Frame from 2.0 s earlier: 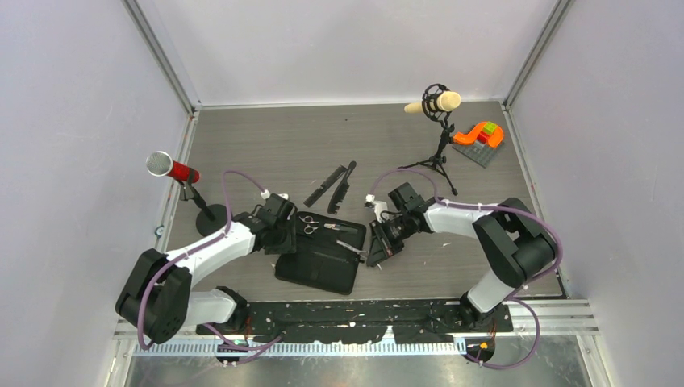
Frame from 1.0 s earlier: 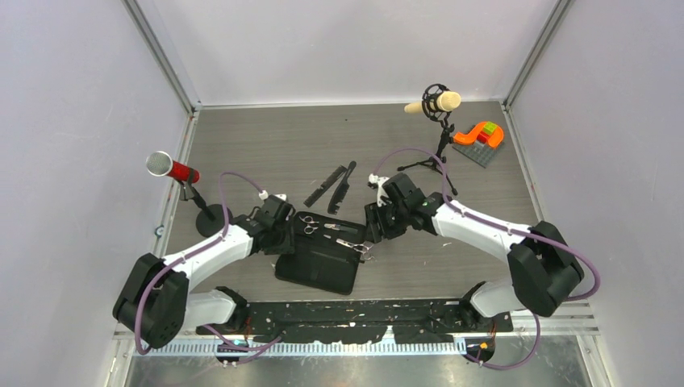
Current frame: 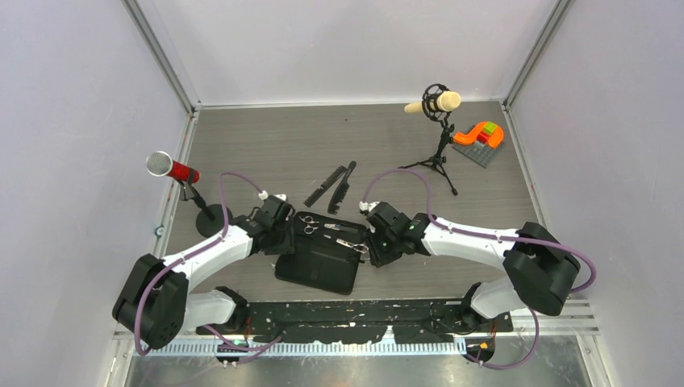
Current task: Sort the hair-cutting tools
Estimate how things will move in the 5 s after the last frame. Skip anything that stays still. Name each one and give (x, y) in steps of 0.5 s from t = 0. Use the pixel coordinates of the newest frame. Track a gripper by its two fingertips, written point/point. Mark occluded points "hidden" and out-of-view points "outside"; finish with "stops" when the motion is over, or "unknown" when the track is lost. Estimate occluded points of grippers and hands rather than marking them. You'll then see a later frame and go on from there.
black comb with handle: (342, 187) (342, 187) (342, 187) (342, 187) (342, 187) (342, 187) (342, 187) (342, 187) (342, 187) (342, 187) (370, 189)
robot's left gripper: (284, 250)/(293, 249) (284, 250)/(293, 250) (284, 250)/(293, 250) (284, 250)/(293, 250) (284, 250)/(293, 250) (284, 250)/(292, 250) (288, 250)/(296, 249) (279, 242)/(301, 240) (238, 223)/(272, 219) (205, 222)/(243, 219) (199, 224)/(237, 220)
robot's right gripper: (372, 264)/(379, 260) (375, 260)/(377, 259) (371, 257)/(373, 256) (363, 255)/(364, 254) (356, 254)/(357, 253) (345, 255)/(354, 249) (344, 248)/(355, 240) (354, 227)/(382, 215) (338, 198)/(366, 190) (328, 196)/(352, 188) (367, 197)/(378, 195)

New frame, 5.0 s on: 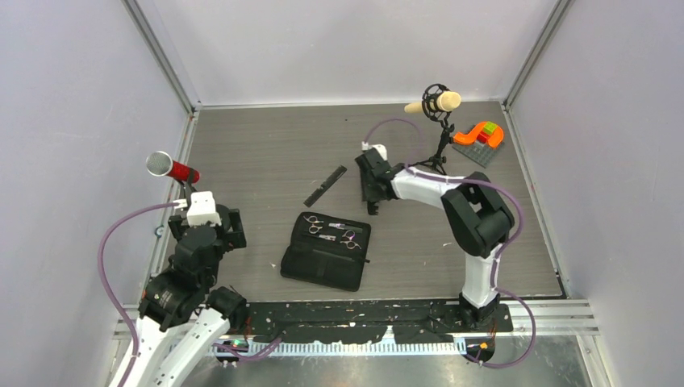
black comb with handle: (371, 189) (396, 220) (407, 232) (408, 232) (408, 232) (406, 230) (395, 226) (374, 231) (360, 235) (352, 235) (343, 232)
robot's left gripper: (199, 224)/(237, 220) (198, 223)/(236, 218) (199, 223)/(236, 218) (198, 223)/(235, 219) (199, 223)/(236, 219) (208, 222)/(244, 220) (254, 220)/(285, 220) (305, 216)/(326, 212) (322, 208)/(339, 203) (333, 202)/(336, 201) (326, 199)/(327, 199)
robot's right gripper: (370, 197)/(380, 196) (394, 227)/(405, 226) (400, 238)/(422, 235) (400, 230)/(419, 229) (403, 229)/(414, 228) (400, 229)/(411, 228) (391, 224)/(401, 221) (367, 232)/(376, 226) (355, 237)/(364, 230) (351, 239)/(360, 231) (347, 233)/(365, 220)

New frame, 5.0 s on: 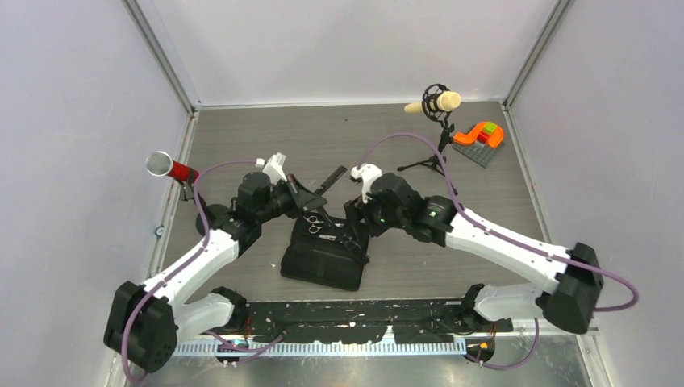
open black tool case: (326, 251) (326, 251) (326, 251) (326, 251) (326, 251) (329, 251) (336, 244) (343, 236) stops
silver thinning scissors: (341, 239) (341, 239) (341, 239) (341, 239) (341, 239) (343, 238) (350, 230) (356, 221) stops
silver scissors: (326, 224) (326, 224) (326, 224) (326, 224) (326, 224) (328, 223) (335, 217) (340, 209) stops
black comb with handle: (342, 232) (333, 221) (329, 209) (329, 206) (336, 214) (344, 220) (351, 223) (363, 231) (377, 242) (376, 245) (371, 246)
robot's left gripper: (324, 199)/(324, 199) (301, 195)/(301, 195) (288, 188)/(288, 188) (288, 188)/(288, 188) (286, 213)/(298, 206) (277, 257)/(291, 253) (300, 251)/(300, 251) (303, 243)/(303, 242) stops
robot's right gripper: (348, 230)/(367, 217) (355, 220)/(376, 215) (358, 211)/(368, 210) (360, 208)/(361, 208) (366, 213)/(367, 213) (373, 221)/(373, 221) (380, 220)/(380, 220) (393, 229)/(394, 229) (404, 245)/(405, 245) (408, 250)/(409, 250) (400, 248)/(401, 249)

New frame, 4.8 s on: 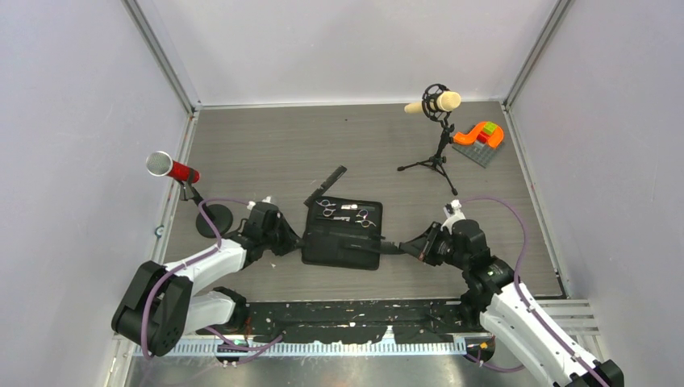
open black tool case: (342, 233) (341, 233) (340, 233) (339, 234) (339, 234) (339, 234) (338, 234) (337, 234) (336, 235) (328, 243) (328, 243)
silver thinning scissors: (355, 218) (354, 218) (353, 219) (352, 220) (351, 220) (351, 220) (350, 220) (348, 220) (347, 221) (338, 228) (338, 228)
silver scissors: (339, 207) (338, 207) (337, 208) (336, 208) (336, 208) (336, 208) (335, 209) (333, 209) (330, 210) (321, 219) (321, 219)
black comb with handle: (373, 246) (365, 247) (357, 245) (347, 243) (343, 243) (342, 243) (340, 243) (337, 243) (334, 244) (328, 250) (328, 250)
robot's left gripper: (302, 243)/(303, 243) (302, 243)/(302, 243) (301, 244)/(301, 243) (300, 245)/(301, 245) (300, 245)/(300, 245) (300, 245)/(300, 245) (298, 246)/(298, 246) (297, 247)/(297, 247) (297, 249)/(297, 248) (287, 259)/(290, 257) (261, 250)/(288, 243)
robot's right gripper: (402, 249)/(403, 249) (396, 249)/(397, 250) (387, 248)/(388, 249) (370, 245)/(372, 245) (363, 245)/(371, 247) (361, 247)/(375, 247) (355, 251)/(372, 248) (352, 254)/(373, 247) (352, 247)/(375, 239) (355, 240)/(380, 230) (334, 199)/(358, 189)

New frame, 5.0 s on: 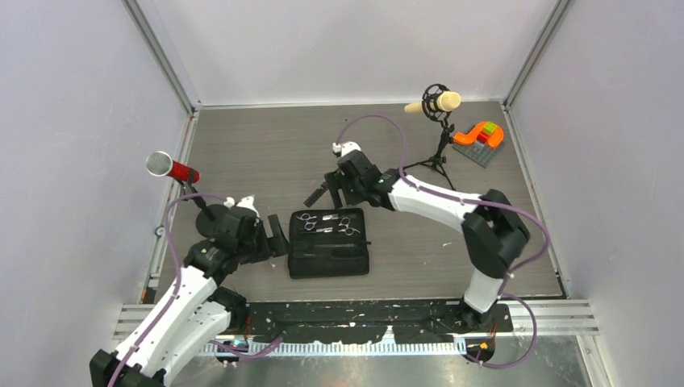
straight black comb: (325, 186) (325, 186) (326, 186) (382, 181) (394, 182) (396, 183) (392, 193) (398, 221) (409, 248) (424, 234) (424, 234)
robot's left gripper: (263, 252)/(289, 245) (230, 231)/(264, 228) (216, 227)/(251, 225) (213, 226)/(249, 224) (212, 225)/(248, 223) (212, 225)/(248, 223) (211, 225)/(247, 223) (211, 225)/(247, 223) (212, 225)/(248, 223) (239, 230)/(271, 229) (231, 229)/(265, 230)
robot's right gripper: (335, 201)/(360, 191) (315, 189)/(337, 179) (321, 190)/(343, 180) (377, 188)/(400, 188) (393, 201)/(406, 202) (392, 202)/(405, 201) (392, 205)/(399, 204) (405, 255)/(413, 253) (411, 267)/(420, 265) (410, 253)/(413, 253) (408, 240)/(436, 235)

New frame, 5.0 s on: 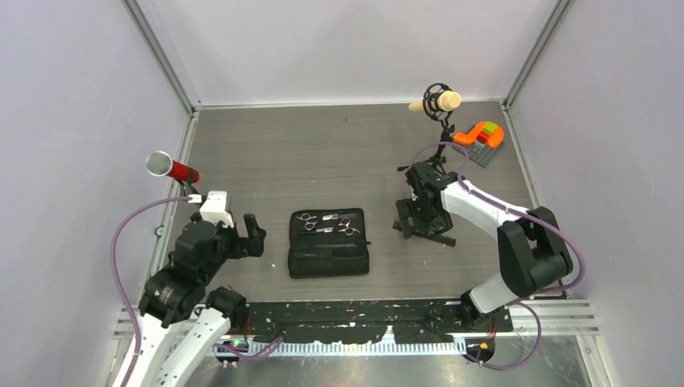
straight black comb: (424, 234) (422, 235) (403, 240) (399, 241) (398, 241) (397, 241) (396, 241) (392, 240) (386, 231) (375, 224) (359, 223)
robot's left gripper: (231, 228)/(264, 230) (228, 227)/(262, 231) (228, 226)/(262, 229) (229, 226)/(262, 229) (229, 226)/(263, 229) (230, 226)/(263, 229) (231, 226)/(265, 230) (231, 226)/(265, 230) (243, 227)/(274, 228) (287, 220)/(310, 217) (311, 206)/(332, 199)
robot's right gripper: (408, 239)/(435, 235) (407, 232)/(428, 227) (396, 231)/(400, 230) (385, 233)/(402, 230) (401, 259)/(421, 254) (402, 269)/(420, 265) (403, 268)/(416, 265) (401, 268)/(410, 266) (394, 257)/(402, 255) (383, 255)/(390, 253) (367, 256)/(374, 253)

